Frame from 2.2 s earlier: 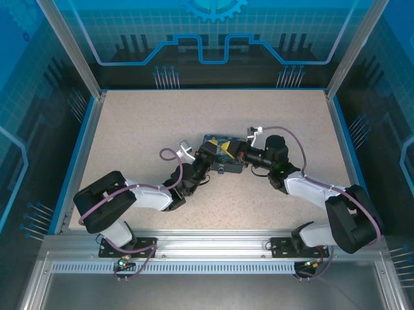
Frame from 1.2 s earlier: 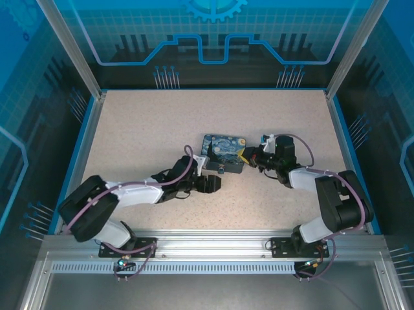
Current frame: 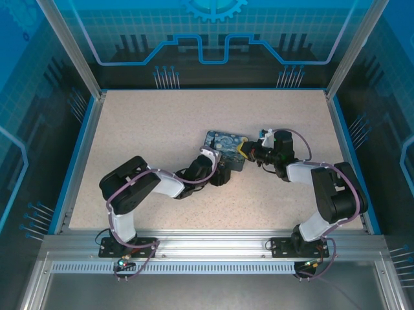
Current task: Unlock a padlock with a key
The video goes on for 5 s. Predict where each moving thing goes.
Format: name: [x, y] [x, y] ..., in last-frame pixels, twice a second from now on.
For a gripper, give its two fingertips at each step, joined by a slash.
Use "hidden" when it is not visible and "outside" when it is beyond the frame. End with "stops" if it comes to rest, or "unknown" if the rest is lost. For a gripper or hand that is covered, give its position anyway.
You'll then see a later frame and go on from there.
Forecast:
Starry Night tin box: [225, 150] [227, 149] [229, 148] [231, 146] [232, 145] [232, 144] [232, 143] [235, 142] stops
small blue padlock: [222, 167] [226, 165] [229, 163] [233, 162] [234, 161] [233, 160] [233, 159] [237, 158] stops
small metal key: [235, 152] [235, 152] [235, 152] [235, 152] [235, 152] [235, 152] [235, 152] [236, 150] [240, 145] [244, 137] [246, 132]
robot's left gripper: [215, 164]/[228, 168] [225, 163]/[237, 165] [228, 161]/[238, 160] [230, 160]/[239, 159] [230, 159]/[239, 157] [228, 159]/[241, 160] [230, 157]/[243, 160] [235, 157]/[247, 157] [232, 157]/[243, 157] [227, 157]/[239, 157] [229, 154]/[242, 156]
robot's right gripper: [238, 146]/[238, 146] [239, 147]/[239, 147] [239, 147]/[239, 147] [239, 147]/[239, 147] [239, 147]/[239, 148] [239, 147]/[239, 147] [239, 147]/[239, 147] [240, 146]/[240, 146] [243, 140]/[243, 140] [249, 128]/[249, 129] [249, 129]/[249, 129]

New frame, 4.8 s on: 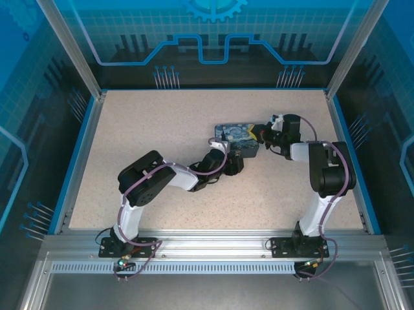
Starry Night tin box: [236, 141] [236, 139] [236, 138] [236, 137] [236, 137] [236, 136] [236, 136] [235, 136] [234, 139] [228, 145] [227, 149]
small blue padlock: [237, 156] [237, 155] [236, 154] [236, 152] [237, 152] [237, 151] [237, 150] [237, 151] [234, 154] [229, 155] [229, 154]
small metal key: [246, 132] [246, 132] [246, 132] [246, 132] [246, 131] [245, 131] [245, 131] [245, 131] [245, 133] [243, 145] [241, 163]
robot's left gripper: [228, 156]/[240, 157] [234, 152]/[247, 156] [235, 151]/[249, 153] [236, 150]/[248, 149] [236, 150]/[246, 148] [236, 150]/[243, 148] [237, 150]/[242, 148] [238, 150]/[240, 149] [233, 153]/[234, 152] [226, 154]/[227, 154] [230, 153]/[230, 153]
robot's right gripper: [249, 129]/[249, 129] [249, 129]/[249, 129] [248, 128]/[248, 129] [248, 128]/[248, 128] [248, 128]/[248, 128] [248, 128]/[248, 128] [248, 128]/[248, 128] [248, 128]/[248, 128] [248, 129]/[248, 129] [244, 143]/[244, 143] [245, 163]/[245, 163]

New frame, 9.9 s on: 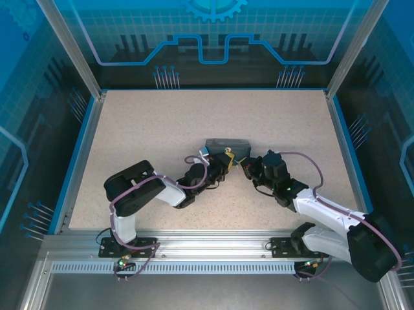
small blue padlock: [230, 155] [230, 155] [230, 155] [229, 155] [229, 154] [227, 156] [228, 159] [229, 162] stops
small metal key: [237, 161] [237, 161] [236, 161] [235, 161] [234, 160] [232, 161] [232, 163] [234, 166] [235, 167] stops
robot's left gripper: [230, 153]/[231, 153] [231, 153]/[231, 153] [231, 154]/[231, 153] [231, 153]/[231, 153] [230, 153]/[230, 152] [228, 154]/[228, 153] [228, 156]/[228, 156] [232, 160]/[233, 160] [232, 177]/[236, 176] [223, 183]/[229, 181] [215, 157]/[218, 151]
robot's right gripper: [241, 159]/[241, 160] [241, 159]/[241, 160] [241, 159]/[241, 159] [240, 157]/[240, 158] [236, 154]/[237, 154] [235, 155]/[235, 155] [233, 157]/[233, 158] [237, 163]/[237, 163] [236, 164]/[236, 164] [235, 160]/[238, 168] [234, 151]/[242, 158]

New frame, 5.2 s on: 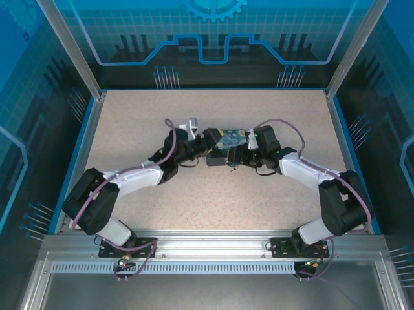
Starry Night tin box: [226, 147] [224, 145] [223, 145] [223, 145] [223, 145] [225, 145] [228, 145] [231, 144] [233, 143] [236, 142] [239, 141]
small blue padlock: [232, 163] [231, 162] [231, 162] [231, 162] [232, 162] [233, 162] [234, 162] [235, 161] [238, 159] [243, 157] [247, 154]
small metal key: [234, 169] [233, 169] [231, 172] [229, 173] [230, 173] [231, 173] [230, 172] [230, 171] [233, 168] [238, 165] [244, 161]
robot's left gripper: [213, 137]/[221, 130] [203, 136]/[214, 129] [204, 138]/[215, 131] [205, 137]/[216, 130] [204, 134]/[216, 128] [193, 140]/[209, 138] [195, 146]/[211, 146] [200, 147]/[214, 146] [205, 146]/[216, 145] [210, 146]/[219, 144] [210, 145]/[220, 144]
robot's right gripper: [228, 154]/[238, 157] [223, 159]/[234, 159] [224, 163]/[233, 163] [227, 165]/[231, 165] [231, 166]/[232, 166] [231, 166]/[232, 166] [232, 165]/[233, 165] [232, 165]/[233, 166] [236, 158]/[236, 159] [245, 151]/[245, 152] [247, 153]/[248, 154]

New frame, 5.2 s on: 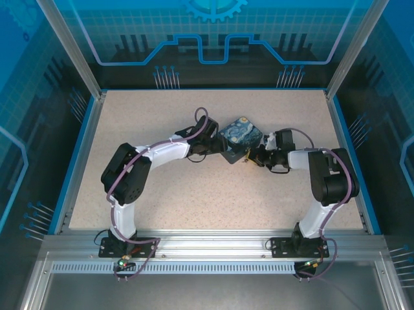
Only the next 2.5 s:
small blue padlock: [249, 153] [252, 153] [257, 150] [263, 150] [266, 158] [267, 161]
small metal key: [246, 160] [248, 159] [254, 155] [260, 155] [260, 163] [260, 167]
robot's left gripper: [209, 145]/[222, 143] [213, 143]/[228, 143] [215, 143]/[229, 143] [213, 143]/[230, 143] [195, 135]/[217, 135] [134, 143]/[159, 142]
robot's right gripper: [248, 156]/[248, 157] [251, 155]/[252, 156] [261, 147]/[261, 147] [264, 154]/[264, 155] [271, 145]/[281, 161] [292, 145]/[313, 156]

